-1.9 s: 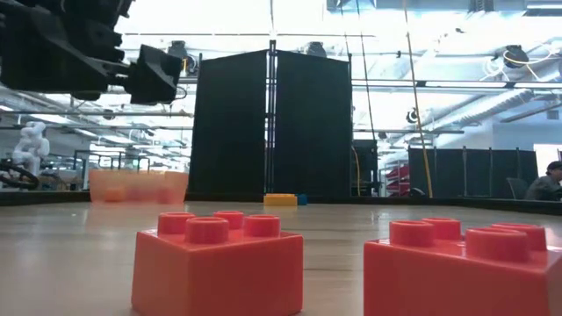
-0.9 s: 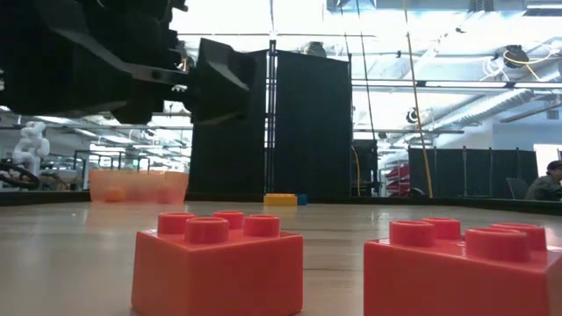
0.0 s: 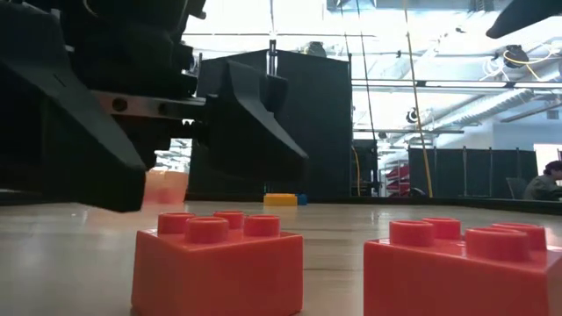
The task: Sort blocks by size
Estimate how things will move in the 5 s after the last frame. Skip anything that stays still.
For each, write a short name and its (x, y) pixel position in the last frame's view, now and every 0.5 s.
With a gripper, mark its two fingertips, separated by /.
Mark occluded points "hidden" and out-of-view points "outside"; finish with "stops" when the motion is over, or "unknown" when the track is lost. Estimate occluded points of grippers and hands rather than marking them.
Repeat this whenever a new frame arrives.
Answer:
red square brick: (218, 267) (218, 267) (218, 267) (215, 248) (208, 199) (202, 151) (185, 130) (165, 143) hidden hidden hidden
robot's left gripper: (293, 166)/(123, 179) (277, 200)/(99, 228) (260, 265)/(82, 314) (278, 239)/(213, 243) (267, 140)/(243, 134) (220, 115)/(221, 114) (177, 131)/(184, 132) (155, 148)/(164, 148) (160, 149)/(173, 149) (199, 135)/(195, 125) (219, 85)/(193, 68)
robot's right gripper: outside/(490, 38) outside/(477, 15) outside/(457, 16) outside/(445, 13) outside/(421, 24) (364, 25)/(389, 48) (366, 31)/(390, 53) (366, 30)/(389, 52) (366, 30)/(389, 52) (363, 39)/(386, 58) (364, 38)/(388, 57)

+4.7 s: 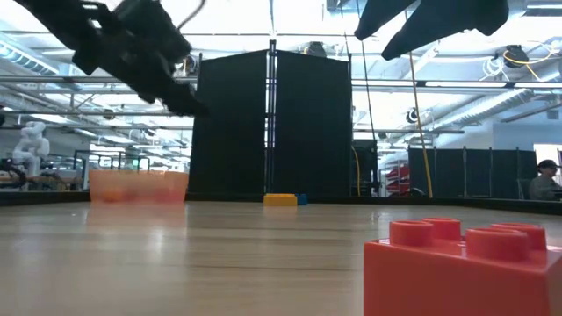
red square brick: (465, 276) (465, 276) (465, 276) (465, 276) (465, 276) (465, 276) (474, 274) (413, 214) (313, 141) (227, 115) (193, 122)
robot's left gripper: (208, 117)/(194, 105) (228, 85)/(197, 66) (268, 108)/(223, 85) (344, 122)/(233, 95) (446, 225)/(329, 238) (500, 275)/outside (484, 307)/outside (417, 238)/(392, 240) (317, 148)/(306, 147) (228, 121)/(228, 119) (189, 123)/(192, 123)
robot's right gripper: (363, 39)/(386, 58) (365, 38)/(388, 57) (380, 36)/(403, 56) (394, 27)/(416, 50) (395, 27)/(417, 50) (394, 26)/(417, 49) (395, 25)/(417, 49) (402, 18)/(424, 45) (403, 30)/(426, 54) (375, 78)/(401, 85) (327, 121)/(345, 118)

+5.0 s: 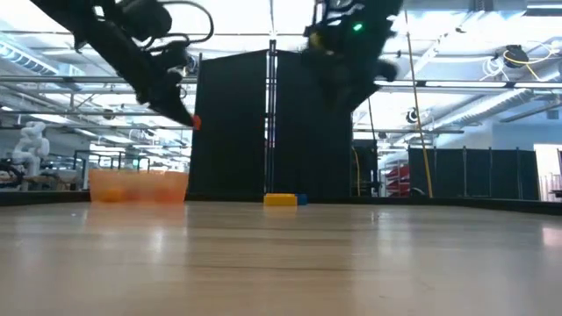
small blue brick: (299, 199) (299, 199) (299, 199) (299, 199) (302, 199) (306, 199) (311, 199) (310, 199) (309, 200) (306, 178) (276, 137)
robot's left gripper: (189, 123)/(192, 123) (163, 138)/(168, 137) (140, 168)/(147, 168) (145, 170)/(162, 168) (161, 139)/(175, 131) (168, 128)/(181, 120) (167, 128)/(180, 121) (167, 128)/(180, 121) (167, 129)/(181, 121) (176, 123)/(185, 118) (211, 101)/(209, 101)
robot's right gripper: (327, 121)/(345, 118) (297, 133)/(307, 134) (303, 164)/(309, 163) (283, 164)/(285, 165) (293, 193)/(289, 192) (301, 195)/(300, 194) (308, 196)/(308, 196) (308, 197)/(309, 197) (314, 208)/(316, 209) (310, 193)/(311, 194) (278, 142)/(276, 148)

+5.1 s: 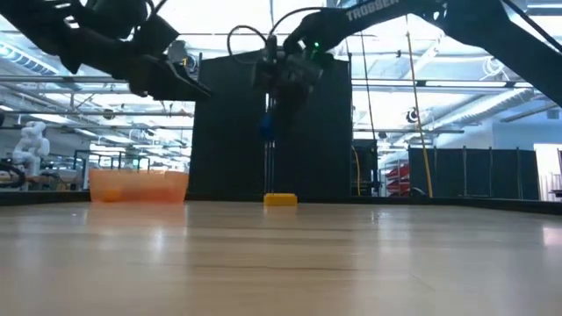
small blue brick: (269, 128) (239, 100) (234, 96) (229, 93) (213, 96) (181, 109) (155, 132) (149, 156) hidden hidden hidden
robot's left gripper: (214, 96)/(209, 99) (232, 82)/(220, 96) (244, 89)/(234, 102) (246, 91)/(241, 97) (219, 81)/(217, 86) (182, 101)/(185, 104) (155, 133)/(160, 134) (146, 158)/(151, 159) (151, 166)/(161, 167) (160, 156)/(171, 156) (166, 144)/(177, 143)
robot's right gripper: (272, 131)/(269, 139) (239, 96)/(235, 108) (235, 91)/(230, 104) (238, 91)/(232, 103) (241, 89)/(233, 108) (250, 84)/(243, 104) (247, 102)/(245, 115) (267, 130)/(271, 134) (276, 154)/(280, 156) (285, 188)/(287, 189) (287, 196)/(285, 197)

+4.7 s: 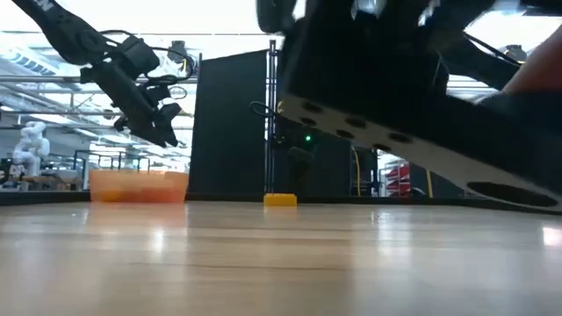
long yellow brick: (280, 200) (286, 201) (292, 201) stops
long blue brick: hidden hidden (284, 199) (281, 199) (269, 199) stops
robot's left gripper: (164, 146)/(175, 145) (166, 144)/(177, 143) (175, 142)/(185, 141) (180, 140)/(189, 139) (181, 140)/(190, 139) (183, 137)/(192, 136) (186, 133)/(196, 132) (187, 133)/(196, 132) (187, 134)/(196, 133) (188, 133)/(197, 131) (191, 130)/(200, 128)
robot's right gripper: (284, 194)/(284, 194) (292, 196)/(289, 197) (293, 189)/(290, 190) (303, 204)/(299, 202) (293, 200)/(291, 198) (262, 177)/(268, 178) (273, 194)/(281, 196) (307, 199)/(313, 199) (272, 179)/(274, 181) (279, 180)/(279, 180) (287, 196)/(287, 196)

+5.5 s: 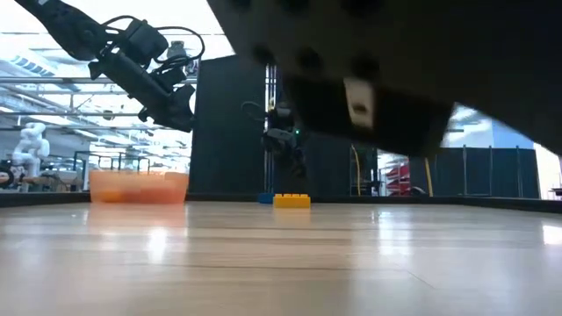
long blue brick: (273, 199) (273, 199) (286, 185) hidden hidden hidden hidden (291, 178) (270, 146) (251, 121) (241, 108)
robot's left gripper: (191, 130)/(200, 128) (191, 130)/(200, 128) (190, 131)/(199, 129) (189, 133)/(198, 131) (186, 136)/(195, 135) (186, 136)/(195, 135) (186, 136)/(195, 135) (201, 130)/(205, 131) (230, 102)/(225, 109) (233, 96)/(223, 106) (238, 111)/(228, 123)
robot's right gripper: (273, 187)/(273, 187) (274, 189)/(274, 189) (297, 196)/(297, 196) (310, 171)/(311, 171) (296, 186)/(293, 184) (305, 199)/(299, 198) (297, 199)/(295, 198) (307, 193)/(306, 194) (274, 134)/(272, 140) (264, 124)/(262, 131) (251, 107)/(248, 116)

